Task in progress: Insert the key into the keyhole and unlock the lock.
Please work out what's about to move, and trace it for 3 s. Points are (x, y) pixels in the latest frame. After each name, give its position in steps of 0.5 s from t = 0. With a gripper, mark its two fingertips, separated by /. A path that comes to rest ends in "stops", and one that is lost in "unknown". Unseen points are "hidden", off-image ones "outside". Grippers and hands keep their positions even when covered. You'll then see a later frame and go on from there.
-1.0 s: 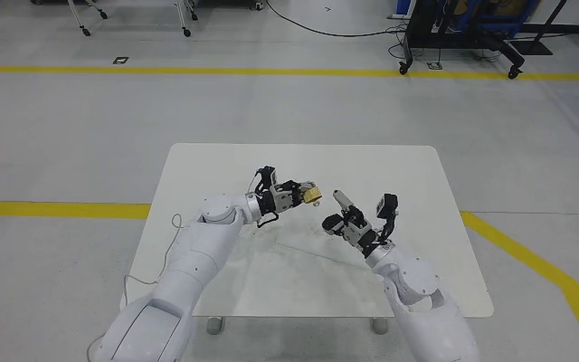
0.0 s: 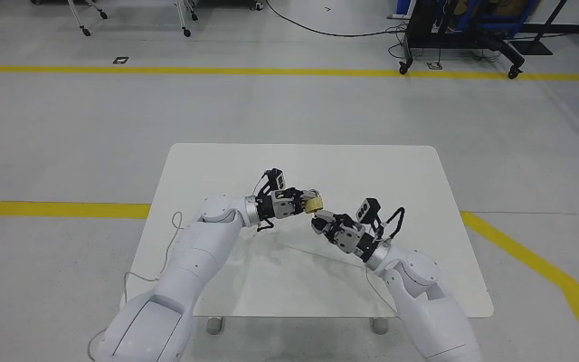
brass padlock: (313, 203) (311, 195) (313, 194) (308, 197) (311, 213) (319, 234) (318, 234)
small silver key: (316, 213) (313, 210) (323, 202) (313, 209) (313, 226) (322, 247) (320, 247)
robot's left gripper: (320, 194)/(320, 193) (323, 194)/(323, 194) (319, 189)/(319, 189) (313, 184)/(312, 184) (322, 205)/(322, 205) (315, 228)/(326, 222) (274, 180)/(304, 166)
robot's right gripper: (315, 210)/(313, 214) (317, 202)/(317, 202) (323, 197)/(322, 197) (328, 192)/(313, 212) (395, 177)/(365, 210) (400, 175)/(368, 210) (461, 137)/(411, 165)

